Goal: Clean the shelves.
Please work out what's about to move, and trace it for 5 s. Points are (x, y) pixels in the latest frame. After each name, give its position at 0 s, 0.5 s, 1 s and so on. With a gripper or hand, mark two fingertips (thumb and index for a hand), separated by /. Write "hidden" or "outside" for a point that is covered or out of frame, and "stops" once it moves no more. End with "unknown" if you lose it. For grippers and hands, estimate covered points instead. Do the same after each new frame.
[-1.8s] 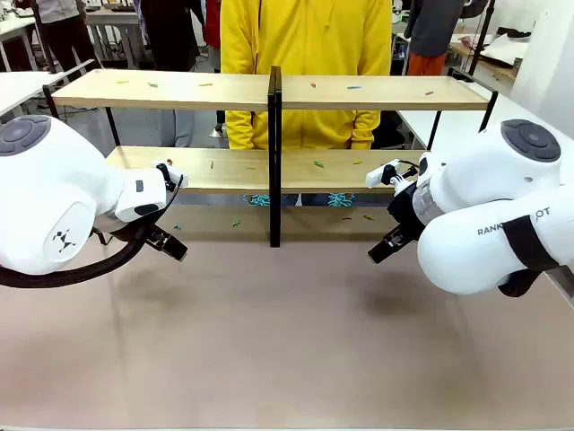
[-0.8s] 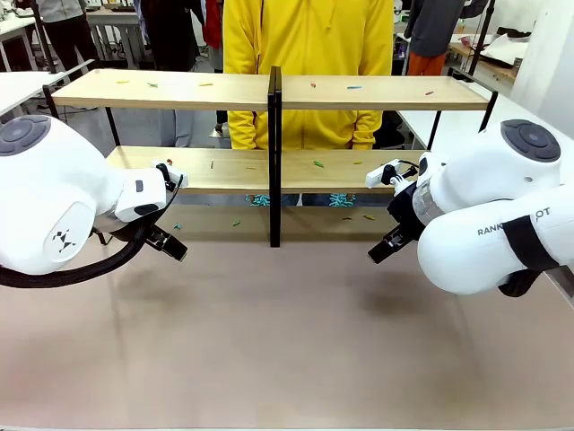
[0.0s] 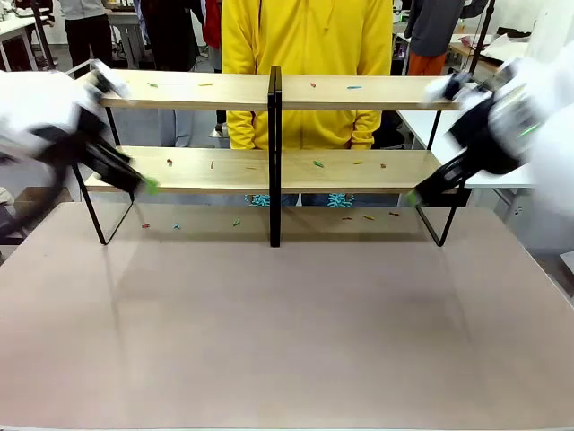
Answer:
turquoise microfiber duster: (341, 198) (333, 195) (324, 192) (308, 147) (280, 38) (299, 24) (318, 10) (334, 5) (344, 14) (353, 22) (360, 29)
hand on the right: (348, 187)/(351, 198) (343, 172)/(346, 183) (338, 157)/(342, 169) (322, 117)/(327, 131) (292, 39)/(296, 58) (308, 24)/(309, 38) (324, 9)/(322, 18) (338, 5)/(337, 11) (348, 16)/(355, 26) (357, 25)/(370, 38) outside
robot's left gripper: (147, 183)/(125, 157) outside (56, 124)/(13, 99) (132, 156)/(81, 136) (128, 96)/(68, 86) (130, 92)/(71, 85) (133, 96)/(75, 90) stops
robot's right gripper: (455, 173)/(419, 192) (533, 116)/(480, 133) (499, 123)/(438, 127) (487, 108)/(427, 112) (479, 115)/(421, 119) (477, 116)/(420, 119) (477, 115)/(420, 118) (472, 109)/(414, 111) (441, 105)/(382, 111) (432, 98)/(372, 107) (441, 85)/(379, 93)

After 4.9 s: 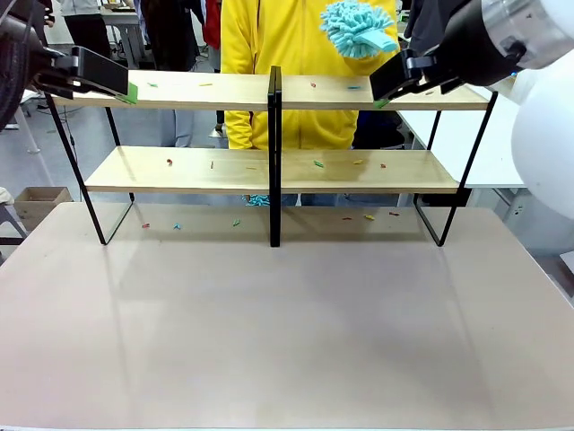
turquoise microfiber duster: (359, 29) (363, 29) (367, 29) (368, 28) (370, 25) (370, 23) (370, 23) (371, 22) (372, 21) stops
robot's right gripper: (440, 87)/(378, 96) (446, 78)/(382, 86) (444, 80)/(381, 88) (498, 39)/outside (463, 62)/(431, 12) (420, 61)/(406, 7) (397, 59)/(384, 10) (382, 35)/(381, 32) (381, 33)/(381, 32) (382, 37)/(380, 30) outside

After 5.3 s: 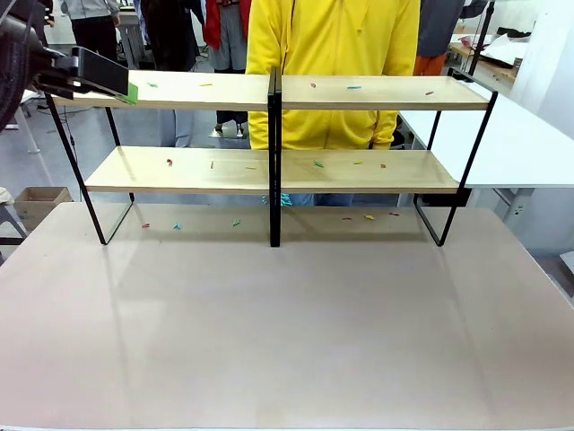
turquoise microfiber duster: hidden hidden hidden hidden hidden (466, 20) (448, 24) (416, 30) (451, 30) (529, 27) (529, 31)
turquoise microfiber duster: (278, 198) hidden hidden (296, 198) (312, 188) (328, 178) (307, 128) (264, 51) (230, 28) (200, 41) (143, 38)
hand on the left: outside (263, 198)/(257, 206) (260, 199)/(253, 208) (265, 198)/(260, 206) (294, 167)/(289, 177) (309, 134)/(305, 147) (283, 89)/(281, 105) (241, 32)/(240, 47) (214, 10)/(209, 19) (197, 11)/(184, 11) (118, 0)/(110, 9)
hand on the right: outside (361, 198)/(364, 207) (357, 199)/(362, 208) (347, 196)/(345, 206) (338, 168)/(338, 179) (330, 149)/(334, 161) (331, 160)/(334, 172) (341, 180)/(340, 190) (343, 188)/(341, 198) stops
robot's right gripper: outside outside outside outside outside outside (512, 60)/(506, 58) (441, 54)/(435, 53) (541, 38)/(535, 34) outside outside

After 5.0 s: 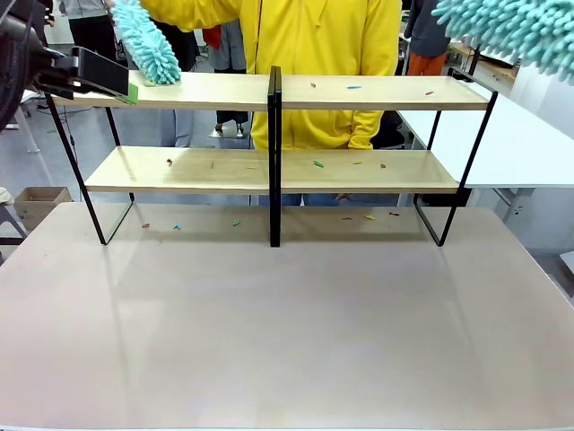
turquoise microfiber duster: (529, 31) (439, 47) (357, 58) (345, 76) (385, 76) (458, 68) (469, 30) (453, 40) hidden hidden hidden
turquoise microfiber duster: (143, 38) (92, 41) (85, 52) (148, 20) (251, 180) hidden hidden (257, 142) (287, 141) (326, 139) (364, 137)
yellow paper scrap: hidden hidden (11, 314) (31, 349) stops
light green paper scrap: (150, 85) hidden (117, 303) stops
yellow paper scrap: hidden hidden (67, 325) (93, 378) stops
red paper scrap: (313, 85) (313, 85) (313, 85) hidden hidden hidden (404, 215) stops
blue paper scrap: (354, 87) (354, 87) hidden hidden hidden hidden (465, 244) stops
thin red paper scrap: (430, 92) (430, 92) (430, 92) (430, 92) hidden hidden (465, 242) stops
hand on the left: (118, 0)/(110, 9) outside outside (106, 15)/(104, 29) (214, 153)/(207, 163) (238, 197)/(231, 205) (241, 197)/(235, 206) (246, 139)/(242, 150) (279, 113)/(275, 124) (318, 98)/(313, 108) (358, 83)/(352, 93)
hand on the right: (340, 189)/(337, 199) (341, 189)/(339, 198) (339, 188)/(338, 198) (333, 189)/(330, 198) (331, 190)/(329, 200) (339, 197)/(344, 206) (348, 197)/(353, 206) outside outside outside outside
robot's right gripper: outside (460, 72)/(453, 70) (379, 85)/(372, 84) (372, 98)/(365, 97) (414, 95)/(407, 93) (514, 93)/(505, 92) (503, 47)/(496, 45) (476, 69)/(471, 65) outside outside outside

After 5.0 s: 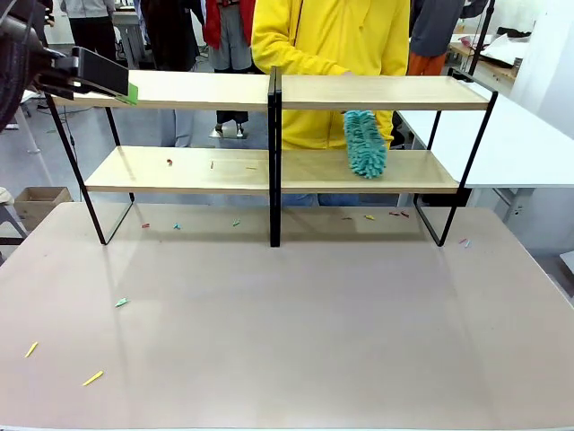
turquoise microfiber duster: hidden hidden hidden hidden (519, 59) (462, 166) (409, 227) (329, 251) (318, 252) (284, 242) (263, 229)
turquoise microfiber duster: (364, 137) (394, 144) (423, 148) (430, 145) (367, 154) (309, 184) hidden hidden hidden hidden hidden
red paper scrap: (383, 166) hidden hidden (456, 229) (456, 229) (456, 229) hidden (456, 229) stops
hand on the left: (358, 83)/(352, 93) (380, 102)/(372, 114) (399, 115)/(390, 126) (393, 114)/(386, 124) (331, 125)/(324, 133) (274, 144)/(268, 154) outside (252, 196)/(246, 205) (258, 178)/(256, 188) (268, 126)/(265, 140) outside
hand on the right: outside outside outside (378, 187)/(378, 197) (380, 187)/(379, 197) outside outside (359, 198)/(363, 206) outside outside outside
robot's right gripper: outside outside outside outside outside outside (527, 235)/(527, 237) (354, 283)/(349, 287) (351, 272)/(346, 275) (315, 260)/(309, 262) (283, 250)/(277, 251)

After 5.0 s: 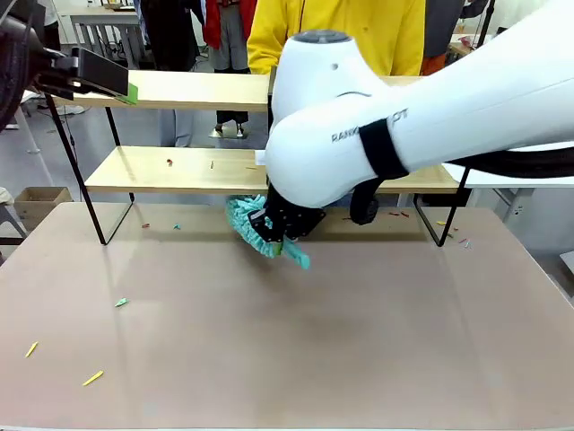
turquoise microfiber duster: (263, 229) (251, 231) (239, 233) (220, 233) (202, 232) (184, 237) (166, 251) (156, 257) (173, 230) (191, 203) (249, 223)
turquoise microfiber duster: hidden hidden (330, 203) (356, 201) (382, 199) (396, 193) (391, 183) (387, 175) hidden hidden hidden
light green paper scrap: (122, 303) (122, 303) (122, 303) (122, 303) (122, 303) (122, 303) (122, 303) (123, 304) (125, 312) (128, 321) (128, 321)
red paper scrap: (404, 215) (404, 215) (404, 215) hidden hidden hidden hidden (457, 214) stops
red paper scrap: (145, 225) (145, 225) (145, 225) (145, 225) (145, 225) (134, 238) (105, 269) (81, 297) (78, 312) (75, 327) (75, 327)
blue paper scrap: (177, 226) (177, 226) (177, 226) hidden hidden hidden hidden hidden hidden (93, 321) (93, 321)
red paper scrap: (346, 218) (346, 218) (346, 218) hidden hidden hidden hidden (429, 210) stops
yellow paper scrap: hidden (369, 217) (369, 217) hidden hidden hidden hidden (432, 215) stops
red paper scrap: (394, 214) (394, 214) (394, 214) hidden hidden hidden hidden (430, 212) stops
robot's right gripper: (283, 250)/(277, 251) (264, 249)/(258, 250) (251, 255)/(245, 255) (234, 253)/(228, 253) (211, 256)/(205, 256) (196, 256)/(190, 257) (186, 262)/(180, 263) (210, 270)/(205, 271) (217, 224)/(213, 224) (269, 218)/(266, 216) (373, 258)/(372, 258)

